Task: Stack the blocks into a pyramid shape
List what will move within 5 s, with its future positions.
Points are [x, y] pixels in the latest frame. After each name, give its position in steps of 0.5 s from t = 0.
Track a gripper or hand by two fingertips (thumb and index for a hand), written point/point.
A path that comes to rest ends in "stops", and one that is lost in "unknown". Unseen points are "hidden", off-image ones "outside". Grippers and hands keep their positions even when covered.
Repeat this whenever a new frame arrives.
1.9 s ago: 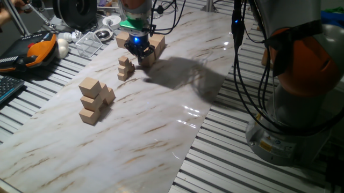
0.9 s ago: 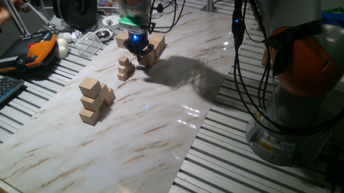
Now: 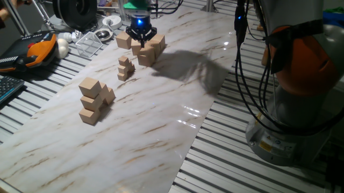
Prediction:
gripper: [142, 46]/[142, 46] [145, 45]/[148, 45] [142, 43]/[151, 43] [145, 40]/[148, 40] [145, 37]/[145, 37] [143, 37]/[143, 37] [142, 38]/[142, 38] [143, 37]/[143, 37] stops

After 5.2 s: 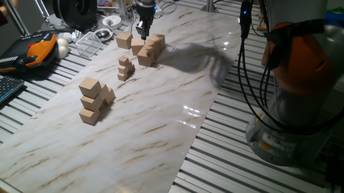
wooden cube: [138, 47] [138, 47] [138, 47] [138, 47] [138, 47] [138, 47] [136, 47] [127, 51] [118, 53] stops
human hand: outside outside outside outside outside [48, 19]/[55, 21] [129, 34]/[130, 45] [124, 38]/[124, 47] [111, 34]/[125, 34] [75, 16]/[89, 16] outside
gripper: [144, 38]/[146, 36] [142, 38]/[146, 31] [140, 39]/[144, 28] [139, 39]/[142, 30] [138, 36]/[144, 28] [140, 32]/[143, 30] [142, 30]/[142, 30] [141, 30]/[141, 30] [140, 32]/[140, 32] [142, 32]/[142, 32] [149, 29]/[149, 29]

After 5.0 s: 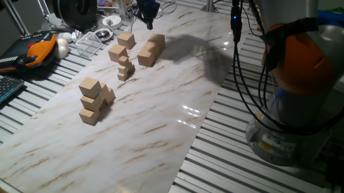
gripper: [149, 29]/[149, 29] [149, 29]/[149, 29] [153, 33]/[153, 33] [158, 42]/[158, 42] [157, 38]/[160, 38] [152, 36]/[161, 37] [149, 33]/[164, 36] [148, 35]/[161, 39] [146, 35]/[161, 41] stops

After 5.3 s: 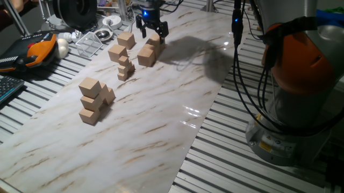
gripper: [145, 37]/[161, 43] [144, 38]/[161, 43] [145, 40]/[158, 44] [143, 39]/[160, 44] [143, 40]/[160, 45] [143, 41]/[159, 46] [143, 41]/[159, 46] [143, 42]/[160, 46] [143, 43]/[160, 47] stops

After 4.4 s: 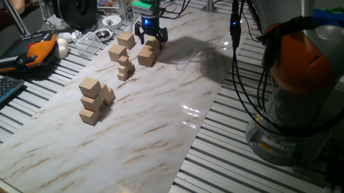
wooden cube: [153, 49] [153, 49] [153, 49] [153, 49] [154, 49] [154, 50] [155, 50] [157, 50] [158, 51] [161, 51] [163, 51]
gripper: [143, 44]/[160, 48] [144, 45]/[160, 49] [144, 45]/[161, 50] [145, 45]/[161, 50] [145, 46]/[162, 50] [146, 45]/[163, 50] [147, 46]/[164, 50] [149, 46]/[165, 51] [150, 47]/[167, 51] [154, 49]/[166, 52] [156, 48]/[168, 51]

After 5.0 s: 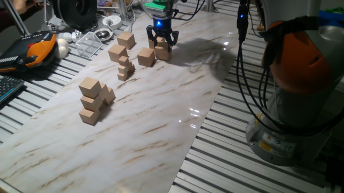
wooden cube: [163, 51] [165, 49] [165, 46] [159, 39] [155, 33] [156, 34] [154, 35] stops
gripper: [156, 48]/[168, 51] [158, 47]/[170, 49] [158, 41]/[169, 43] [152, 30]/[164, 32] [149, 30]/[161, 33] [149, 31]/[161, 34] [148, 32]/[159, 35] stops

